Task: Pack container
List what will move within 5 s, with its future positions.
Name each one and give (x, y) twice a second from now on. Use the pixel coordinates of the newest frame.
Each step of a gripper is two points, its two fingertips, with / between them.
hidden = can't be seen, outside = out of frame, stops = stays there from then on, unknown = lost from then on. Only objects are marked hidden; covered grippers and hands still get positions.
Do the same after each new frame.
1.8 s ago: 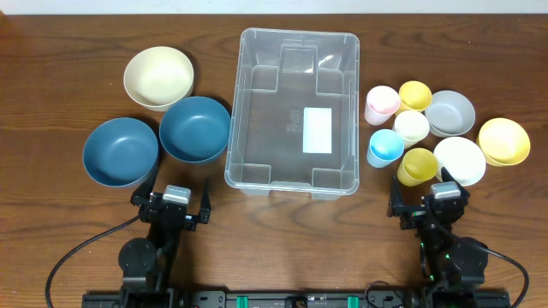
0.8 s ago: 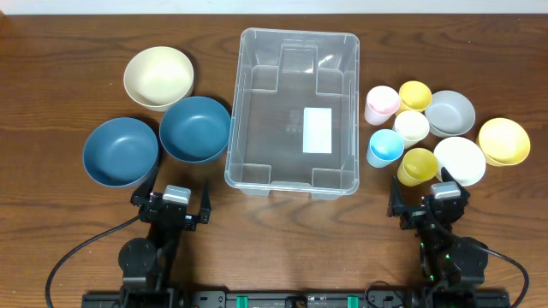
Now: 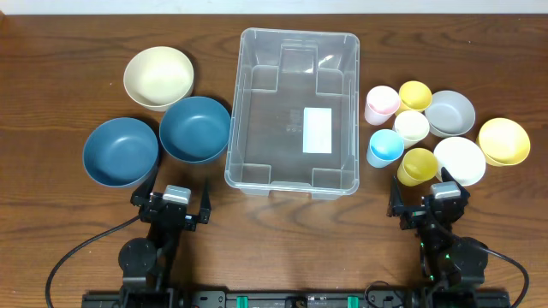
robot's left gripper: (159, 168)/(205, 178) (159, 168)/(205, 178) (159, 168)/(205, 178) (159, 168)/(205, 178) (158, 166)/(205, 177) (145, 158)/(197, 166) (127, 146)/(182, 150) (138, 142)/(189, 141) (65, 173)/(108, 137) (65, 191)/(91, 152) (87, 190)/(111, 155)

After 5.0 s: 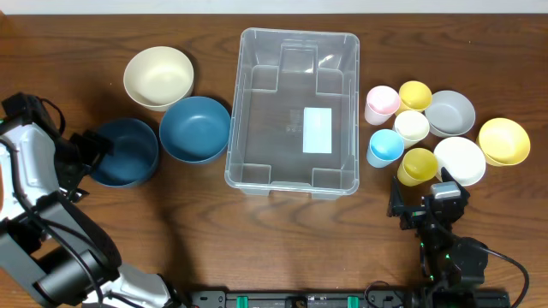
dark blue bowl: (121, 152) (121, 152) (121, 152) (121, 152) (121, 152) (121, 152) (120, 152) (119, 152) (87, 153) (126, 96) (224, 79)
robot's left gripper: (87, 190)/(111, 155) (90, 191)/(114, 156) (96, 197)/(119, 163) (92, 198)/(114, 166) (89, 199)/(112, 167) (95, 189)/(105, 176) (97, 185)/(103, 177) (101, 185)/(102, 184) (70, 184)/(71, 183) (107, 125)/(108, 125) (199, 78)/(199, 77)

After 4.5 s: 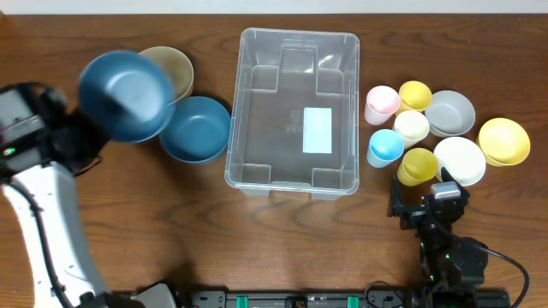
dark blue bowl: (126, 96) (224, 79) (269, 83) (288, 80) (298, 68) (302, 70) (301, 82) (300, 93) stops
robot's left gripper: (107, 125)/(108, 125) (199, 78)/(199, 77) (238, 80)/(239, 80) (252, 55)/(253, 55) (265, 53)/(266, 53) (269, 67)/(269, 67) (265, 72)/(275, 73) (261, 72)/(272, 74) (172, 87)/(186, 85) (144, 142)/(167, 126) (170, 157)/(180, 150)

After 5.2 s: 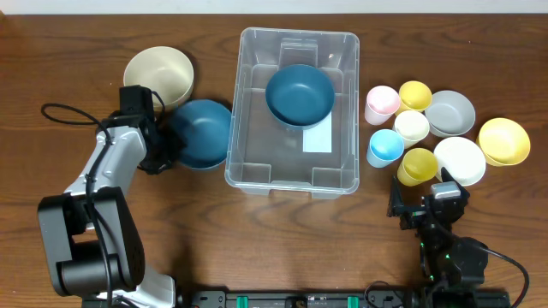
dark blue bowl: (200, 134) (182, 147) (166, 92) (254, 78) (308, 72) (305, 83) (299, 91) stops
robot's left gripper: (175, 155)/(176, 155) (155, 171)/(155, 170) (143, 112)/(144, 111) (253, 78)/(254, 78) (267, 64)/(267, 64) (274, 83)/(274, 83) (267, 86)/(280, 86) (207, 65)/(224, 62) (84, 90)/(107, 75) (91, 116)/(119, 93) (128, 125)/(151, 104)

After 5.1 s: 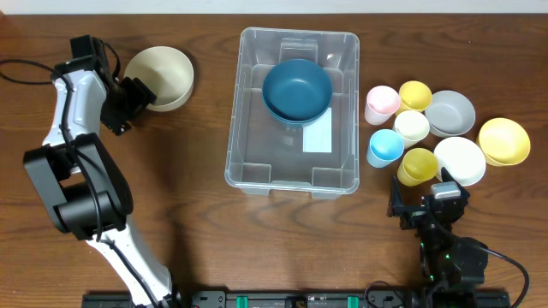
large cream bowl: (158, 79) (158, 79) (158, 79) (157, 81) (154, 84) (158, 81) (187, 54) (245, 50) (300, 67) (301, 85) (296, 87)
robot's left gripper: (130, 124)/(152, 103) (132, 118)/(150, 98) (140, 114)/(154, 94) (143, 112)/(153, 97) (148, 114)/(154, 105) (129, 114)/(129, 113) (115, 71)/(116, 70) (221, 68)/(222, 68) (270, 75)/(271, 75) (259, 78)/(279, 75) (258, 92)/(275, 90)

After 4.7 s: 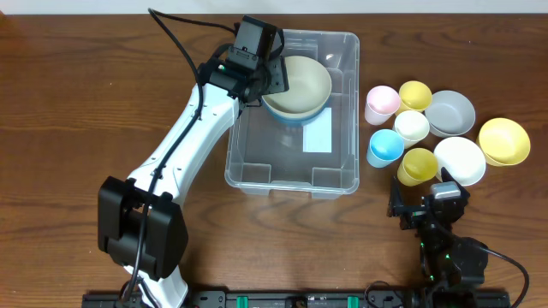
robot's left gripper: (257, 76)/(282, 73) (261, 103)/(272, 103) (280, 134)/(281, 134) (287, 135)/(288, 135) (295, 121)/(296, 122) (291, 120)/(292, 120) (290, 130)/(291, 130) (295, 128)/(296, 128) (284, 122)/(285, 122) (256, 151)/(257, 152) (242, 176)/(243, 177)

